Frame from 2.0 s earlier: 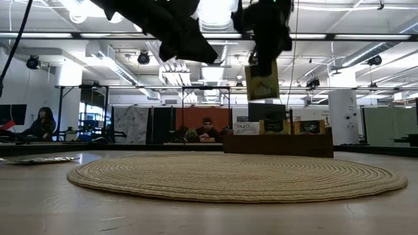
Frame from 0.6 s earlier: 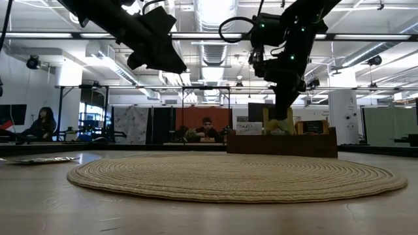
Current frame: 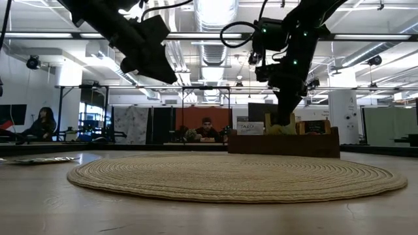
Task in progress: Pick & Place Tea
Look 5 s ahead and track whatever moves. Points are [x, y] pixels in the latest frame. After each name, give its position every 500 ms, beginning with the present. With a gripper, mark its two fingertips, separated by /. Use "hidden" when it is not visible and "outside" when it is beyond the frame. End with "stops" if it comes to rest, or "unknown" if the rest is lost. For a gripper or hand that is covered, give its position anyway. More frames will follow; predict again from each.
green and yellow tea packet: [43, 161] [43, 161] [43, 161] [43, 161] [55, 160] [90, 158] [122, 156] [132, 155] [135, 155] stops
robot's left gripper: [173, 82]/[176, 80] [154, 93]/[157, 92] [92, 122]/[94, 122] [57, 143]/[57, 143] [49, 160]/[49, 159] [82, 162]/[90, 158] [95, 163]/[104, 157] [108, 159]/[117, 153] [110, 160]/[119, 154] [115, 157]/[123, 151] [116, 158]/[125, 151]
robot's right gripper: [280, 124]/[280, 124] [276, 120]/[278, 119] [248, 91]/[251, 93] [212, 62]/[217, 69] [189, 66]/[195, 74] [161, 85]/[170, 93] [148, 121]/[159, 129] [142, 142]/[153, 150] [150, 148]/[162, 154] [144, 142]/[156, 149] [143, 150]/[152, 157]

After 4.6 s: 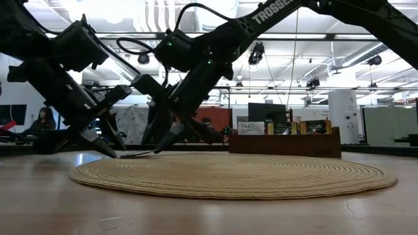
green and yellow tea packet: [137, 154] [138, 153] [150, 148] [177, 120] [199, 101] [202, 95] [201, 93] [200, 93] [198, 97] [197, 80] [187, 23]
robot's left gripper: [115, 158]/[123, 151] [117, 157]/[125, 151] [115, 157]/[124, 150] [141, 105]/[146, 98] [171, 67]/[173, 60] [179, 80]/[181, 75] [180, 78]/[183, 72] [187, 84]/[189, 80] [192, 84]/[192, 84] [189, 85]/[189, 85] [177, 12]/[177, 12]
robot's right gripper: [143, 142]/[154, 150] [142, 149]/[150, 155] [150, 148]/[150, 148] [186, 112]/[186, 112] [213, 93]/[213, 93] [213, 88]/[213, 88] [212, 86]/[212, 86] [211, 86]/[211, 86] [208, 84]/[208, 84] [211, 48]/[211, 53] [207, 1]/[209, 8]

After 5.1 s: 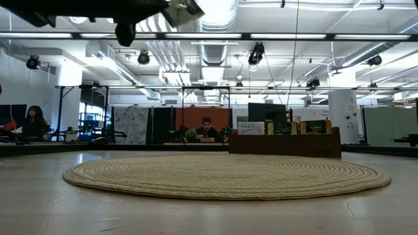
green and yellow tea packet: [182, 11] [174, 1] hidden [185, 0] [187, 0] [211, 23] [236, 60] [260, 97] [281, 128] [286, 133] [287, 134]
robot's left gripper: [170, 6]/[170, 6] outside outside outside outside [177, 22]/[179, 14] [175, 40]/[178, 30] [174, 47]/[177, 38] [173, 49]/[177, 40] [172, 51]/[176, 41] [171, 54]/[175, 46]
robot's right gripper: outside outside outside outside outside [214, 15]/[214, 15] [263, 88]/[263, 88] [278, 110]/[278, 110] [281, 120]/[281, 120] [287, 125]/[287, 125] [288, 125]/[288, 125]

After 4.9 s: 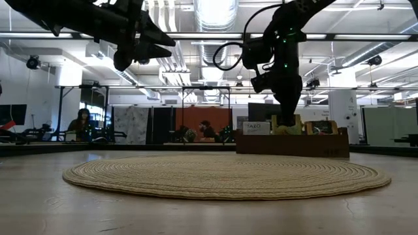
green and yellow tea packet: hidden hidden hidden hidden hidden [0, 163] [14, 164] [60, 162] [84, 160] [104, 158] [111, 158]
round woven placemat: [227, 176] [227, 176] [227, 176] [227, 176] [227, 176] [227, 176] [227, 176] [227, 176] [227, 176] [231, 176] [236, 172]
robot's left gripper: [171, 54]/[176, 45] [160, 66]/[164, 59] [96, 110]/[99, 103] [17, 133]/[18, 126] outside outside outside [30, 176]/[39, 169] [63, 164]/[72, 157] [80, 164]/[89, 157] [87, 165]/[95, 158]
robot's right gripper: [287, 125]/[287, 125] [287, 124]/[288, 124] [270, 89]/[271, 92] [250, 77]/[252, 82] [226, 83]/[229, 89] [178, 80]/[183, 90] [159, 106]/[166, 118] [118, 116]/[125, 127] [118, 138]/[126, 147] [124, 145]/[133, 155] [128, 149]/[137, 157]

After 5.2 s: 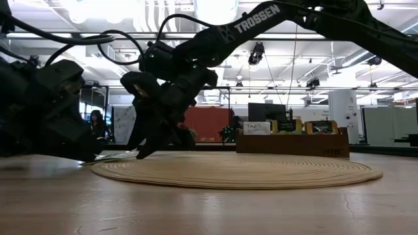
green and yellow tea packet: [112, 158] [111, 158] [113, 156] [132, 136] [187, 91] [252, 101] [285, 119] [286, 132] [288, 137] stops
robot's left gripper: [85, 167]/[93, 161] [85, 169]/[92, 164] [90, 167]/[96, 163] [93, 138]/[99, 131] [103, 95]/[109, 87] [102, 96]/[108, 88] [102, 96]/[109, 88] [102, 96]/[109, 88] [102, 96]/[109, 88] [103, 95]/[109, 86] [105, 79]/[111, 68]
robot's right gripper: [131, 148]/[139, 156] [125, 147]/[133, 155] [127, 150]/[129, 152] [138, 125]/[138, 125] [187, 75]/[187, 75] [261, 88]/[261, 88] [288, 103]/[288, 103] [288, 123]/[288, 123] [292, 126]/[292, 126] [294, 122]/[295, 121] [280, 78]/[282, 80]

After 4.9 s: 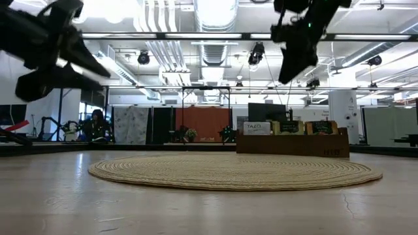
robot's left gripper: [103, 88]/[110, 77] [125, 13]/outside [133, 39]/[132, 28] [117, 71]/[116, 60] [106, 100]/[109, 86] [107, 84]/[108, 69] [106, 63]/[98, 54] [106, 66]/[99, 57] stops
robot's right gripper: [280, 84]/[283, 86] [280, 22]/[281, 27] [305, 40]/[307, 46] [309, 76]/[312, 80] [314, 88]/[316, 93] [314, 88]/[316, 92] [313, 88]/[316, 92] [313, 88]/[316, 92] [313, 88]/[316, 92] [313, 87]/[315, 91] [321, 96]/[327, 98]

